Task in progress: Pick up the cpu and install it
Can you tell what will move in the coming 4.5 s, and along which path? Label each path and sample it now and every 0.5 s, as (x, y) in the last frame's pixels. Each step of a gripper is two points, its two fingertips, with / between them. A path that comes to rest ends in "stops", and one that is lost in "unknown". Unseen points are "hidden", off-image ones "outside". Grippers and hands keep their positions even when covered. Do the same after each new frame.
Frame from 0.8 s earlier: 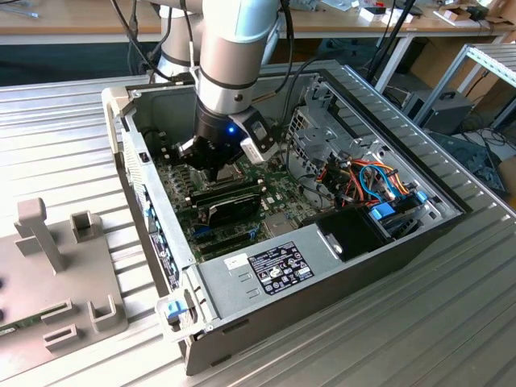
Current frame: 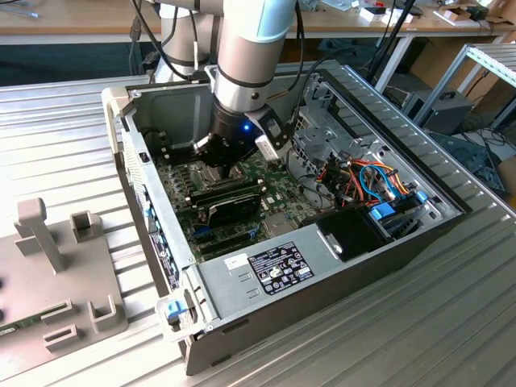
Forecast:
gripper: (225, 173)/(224, 173) (226, 171)/(225, 171) (222, 165)/(222, 165) (225, 163)/(224, 163) (225, 163)/(225, 163) (225, 162)/(225, 162) (226, 161)/(225, 161) (226, 161)/(225, 161) (226, 161)/(225, 161) (226, 157)/(226, 157)

